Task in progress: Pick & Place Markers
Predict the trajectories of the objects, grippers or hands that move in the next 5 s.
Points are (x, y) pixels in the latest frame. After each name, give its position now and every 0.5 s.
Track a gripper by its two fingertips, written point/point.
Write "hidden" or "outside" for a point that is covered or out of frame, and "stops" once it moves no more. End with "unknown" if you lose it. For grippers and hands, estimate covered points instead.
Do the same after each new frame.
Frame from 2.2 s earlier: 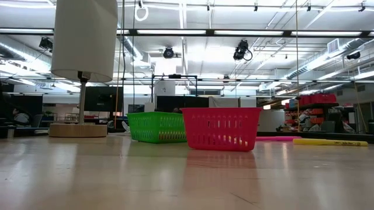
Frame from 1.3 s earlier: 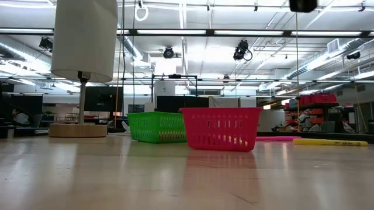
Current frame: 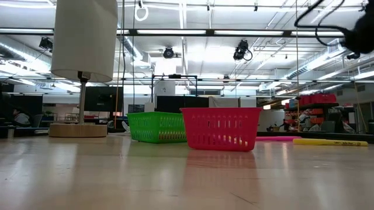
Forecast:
robot's right gripper: outside outside outside outside outside outside (294, 19)/(296, 23) outside outside outside outside

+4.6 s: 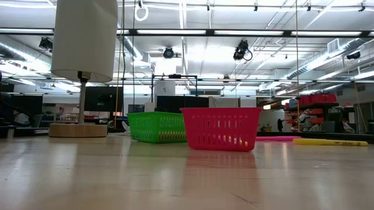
teal marker: hidden hidden hidden hidden (177, 34) (171, 67) (169, 99) hidden hidden hidden hidden
robot's left gripper: outside outside outside outside (181, 14)/(184, 10) (164, 79)/(169, 78) (158, 116)/(162, 116) (158, 122)/(165, 123) (158, 115)/(173, 114) (189, 24)/(194, 11) outside

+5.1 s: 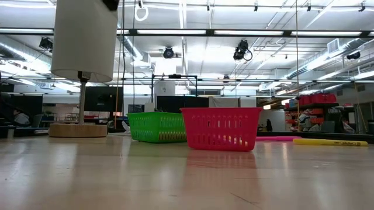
robot's left gripper: outside (115, 20)/(103, 2) (99, 41)/(86, 25) (86, 45)/(71, 29) (78, 49)/(65, 35) (87, 59)/(79, 46) (91, 50)/(84, 36) (82, 37)/(67, 21) (90, 44)/(82, 28) (90, 47)/(82, 32) (89, 48)/(80, 32)

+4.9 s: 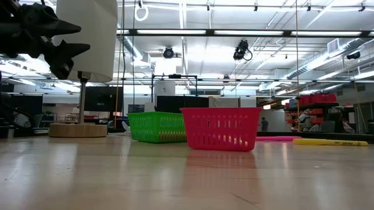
yellow marker: (330, 142) (330, 142) (330, 142) (330, 142) (330, 142) (330, 142) (330, 142) (324, 142) (322, 142) (302, 126) (292, 105)
robot's right gripper: outside (274, 1)/(273, 11) (301, 48)/(293, 52) (338, 99)/(328, 99) (323, 117)/(315, 117) (344, 137)/(332, 136) (342, 145)/(332, 144) (344, 148)/(338, 147) (335, 145)/(335, 145) (312, 129)/(312, 129) (295, 105)/(297, 105)

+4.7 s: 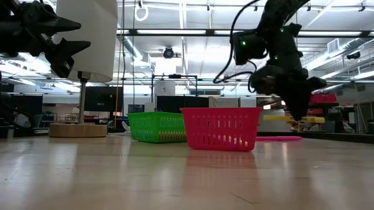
yellow marker: (294, 119) (291, 96) (289, 72) (252, 76) (223, 86) (224, 116) hidden hidden hidden hidden hidden
robot's right gripper: (302, 120)/(303, 120) (297, 95)/(298, 95) (292, 74)/(294, 74) (242, 74)/(244, 74) (226, 87)/(228, 87) (226, 119)/(228, 119) (221, 120)/(232, 120) (215, 100)/(226, 102) (226, 73)/(231, 76) (247, 75)/(247, 78) (259, 83)/(258, 85)

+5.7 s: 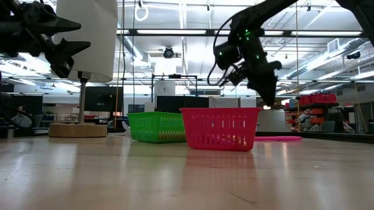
pink marker: (276, 138) (276, 138) (278, 139) (278, 138) (277, 138) (273, 119) (269, 102) (263, 98) (252, 95) (233, 90) (224, 88)
robot's right gripper: (273, 103)/(271, 104) (272, 124)/(269, 124) (274, 137)/(271, 137) (272, 142)/(271, 142) (273, 139)/(273, 139) (273, 116)/(273, 116) (271, 100)/(270, 100) (263, 97)/(262, 97) (257, 94)/(256, 94) (238, 90)/(237, 90) (229, 88)/(227, 88)

